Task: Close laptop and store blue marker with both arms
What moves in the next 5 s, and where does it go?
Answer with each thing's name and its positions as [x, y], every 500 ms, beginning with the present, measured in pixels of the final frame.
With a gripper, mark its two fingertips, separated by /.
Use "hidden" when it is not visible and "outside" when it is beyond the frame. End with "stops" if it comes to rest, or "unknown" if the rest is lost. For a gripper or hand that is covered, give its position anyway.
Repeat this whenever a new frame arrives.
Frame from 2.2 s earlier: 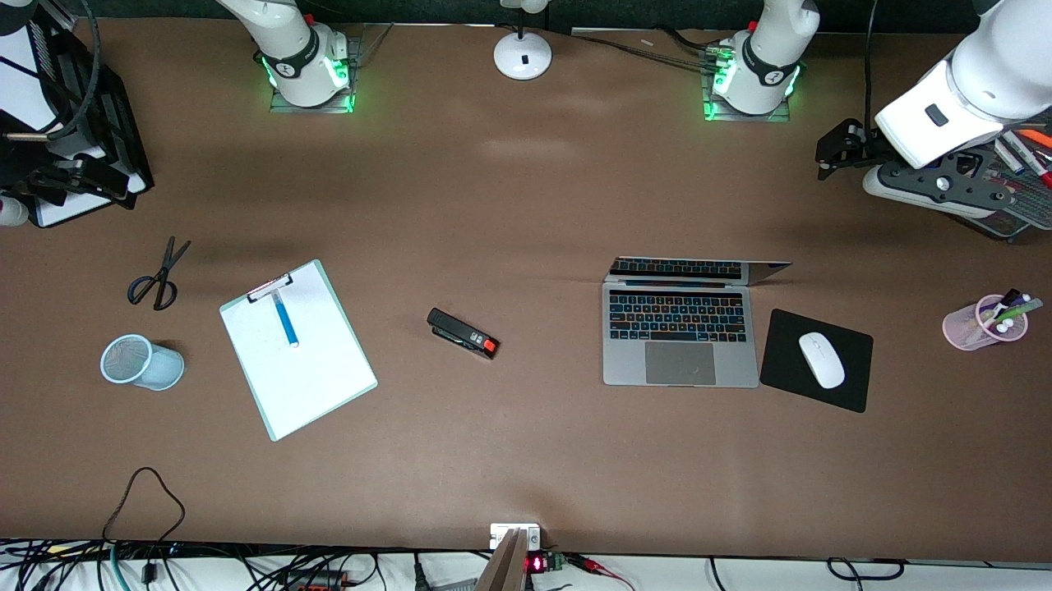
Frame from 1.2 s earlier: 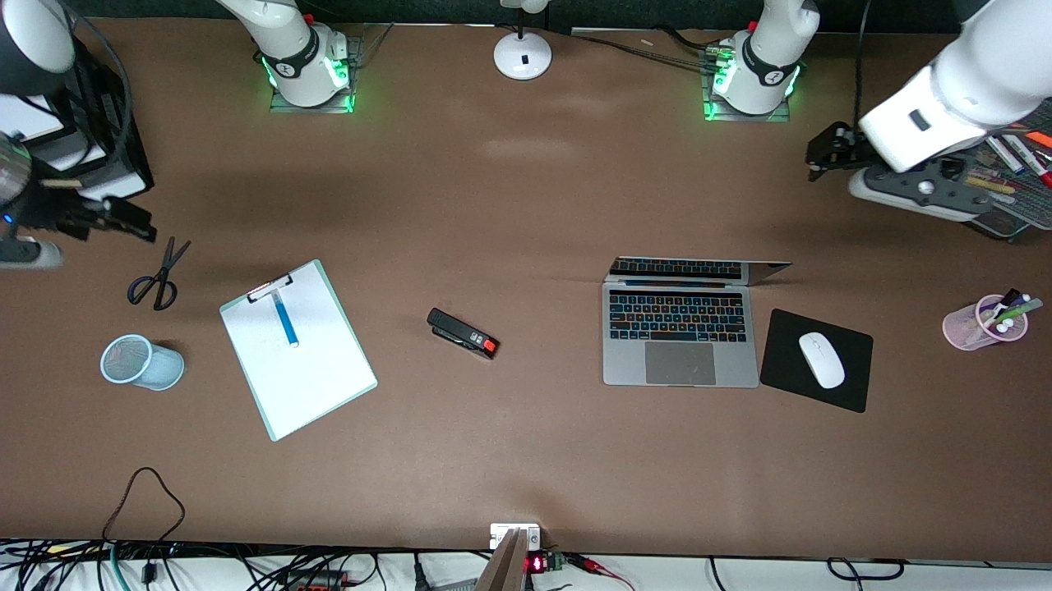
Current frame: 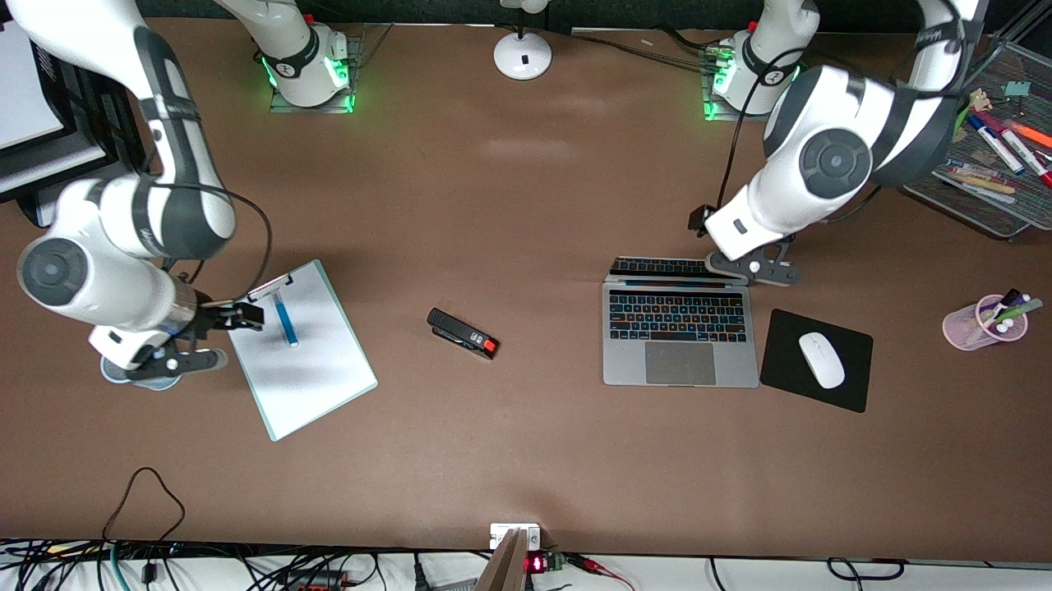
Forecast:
robot's left gripper: [700, 233]/[751, 243] [695, 259]/[745, 266] [688, 269]/[737, 276] [684, 279]/[733, 286] [673, 286]/[719, 293] [669, 299]/[715, 305] [659, 314]/[705, 320] [655, 323]/[699, 329] [650, 333]/[693, 339] [646, 339]/[688, 345] [642, 343]/[683, 349]
robot's right gripper: [206, 335]/[257, 326] [227, 347]/[273, 330] [243, 355]/[286, 335] [257, 354]/[298, 335] [266, 342]/[301, 327] [271, 341]/[296, 330] [268, 344]/[297, 330] [262, 346]/[296, 331] [262, 347]/[289, 335] stops

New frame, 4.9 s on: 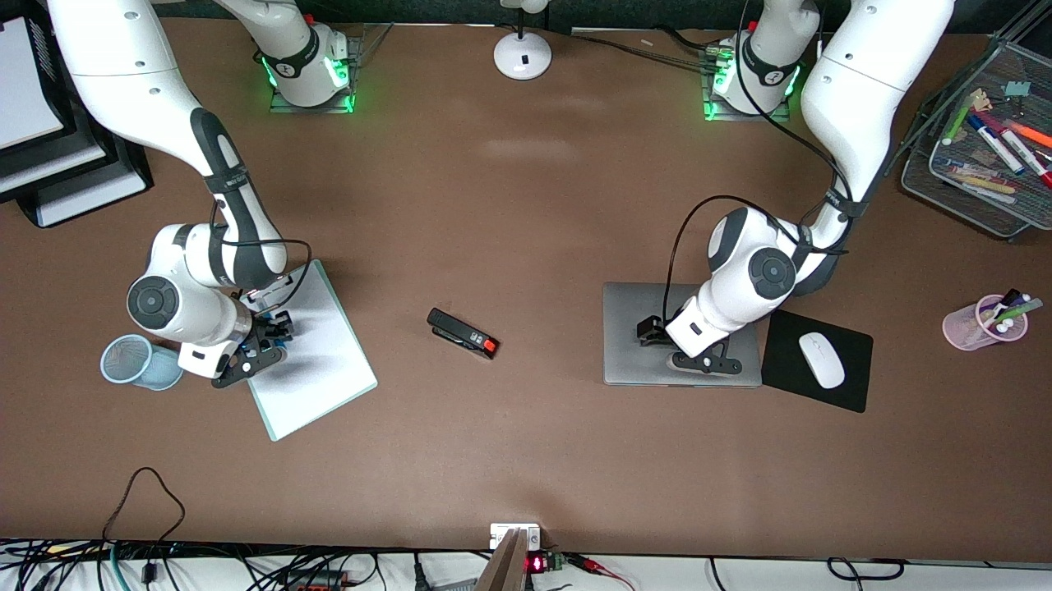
blue marker: [273, 327] [273, 327] [273, 327] [269, 330] [231, 348] [127, 345] [110, 348] [121, 332] [127, 316] [116, 317] [130, 315]
robot's left gripper: [643, 342]/[684, 347] [640, 345]/[681, 350] [648, 343]/[692, 349] [700, 303]/[751, 308] [760, 240]/[820, 242] [785, 197]/[849, 198] [810, 171]/[878, 173] [841, 166]/[910, 174] [838, 167]/[908, 175] [856, 150]/[930, 159] [848, 148]/[921, 158]
robot's right gripper: [267, 346]/[286, 337] [271, 345]/[284, 339] [274, 344]/[282, 340] [272, 347]/[279, 343] [235, 360]/[244, 355] [120, 357]/[130, 349] [115, 357]/[123, 348] [136, 331]/[139, 322] [142, 311]/[144, 303] [126, 312]/[127, 304] [142, 307]/[144, 299]

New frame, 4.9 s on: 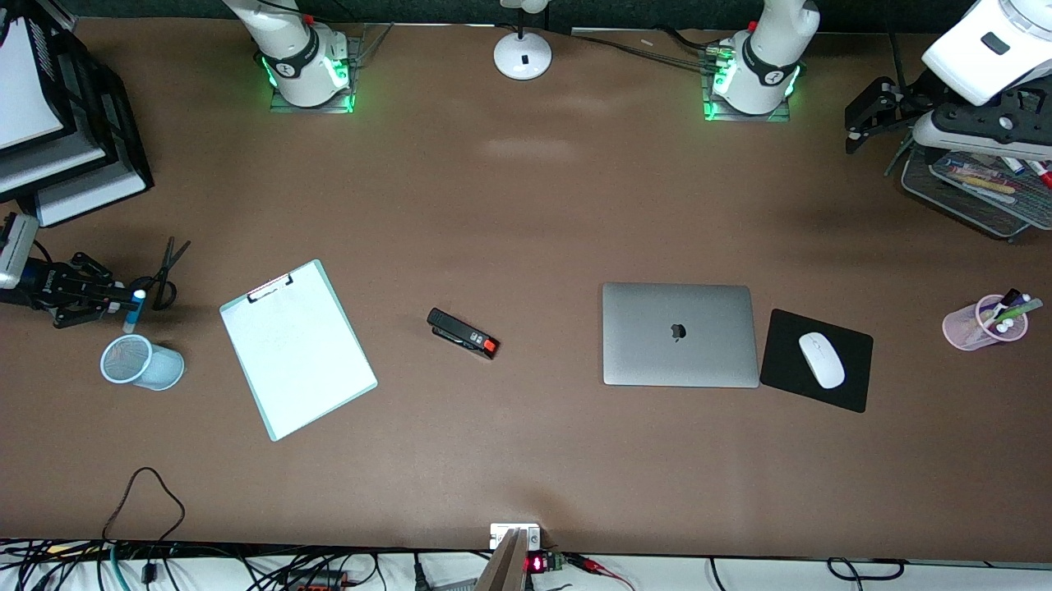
blue marker: [133, 312] [111, 333] [126, 336] [135, 340] [137, 346] [140, 355] stops
robot's left gripper: [849, 148]/[923, 158] [851, 154]/[925, 164] [847, 157]/[920, 168] [838, 166]/[909, 177] [828, 165]/[898, 175] [829, 165]/[900, 175] [828, 166]/[899, 176] [826, 167]/[896, 177] stops
robot's right gripper: [140, 306]/[142, 298] [117, 328]/[120, 320] [133, 330]/[135, 322] [140, 331]/[142, 324] [140, 336]/[143, 328] [119, 345]/[133, 311] [62, 338]/[81, 288] [70, 331]/[95, 278] [121, 314]/[158, 277] [136, 274]/[185, 267] [79, 214]/[139, 218]

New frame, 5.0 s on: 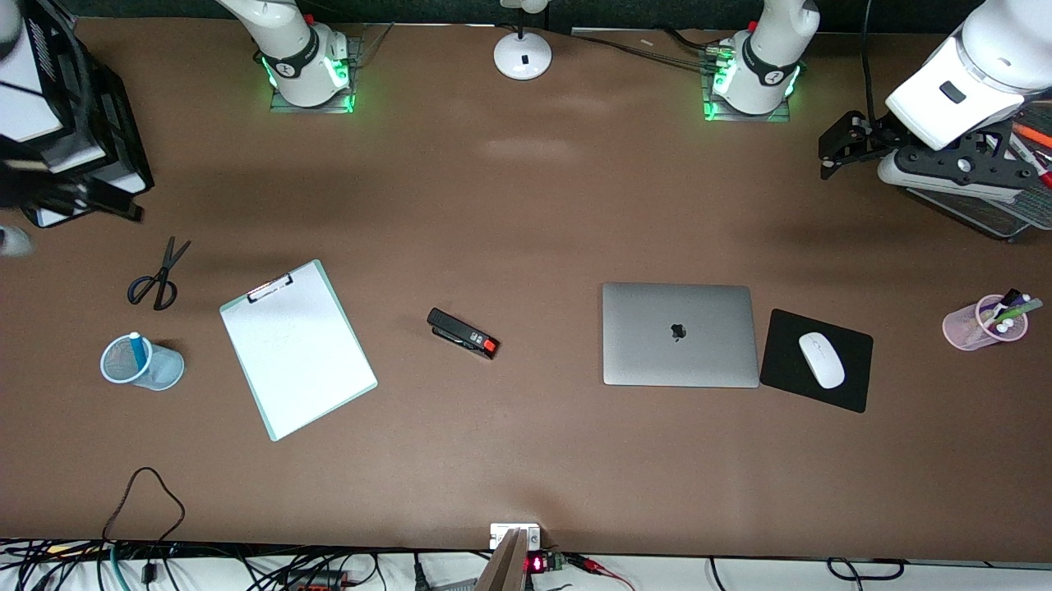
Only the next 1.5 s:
robot's right gripper: [78, 212]/[138, 217] [51, 187]/[115, 193] [54, 166]/[118, 168] [55, 161]/[119, 164]

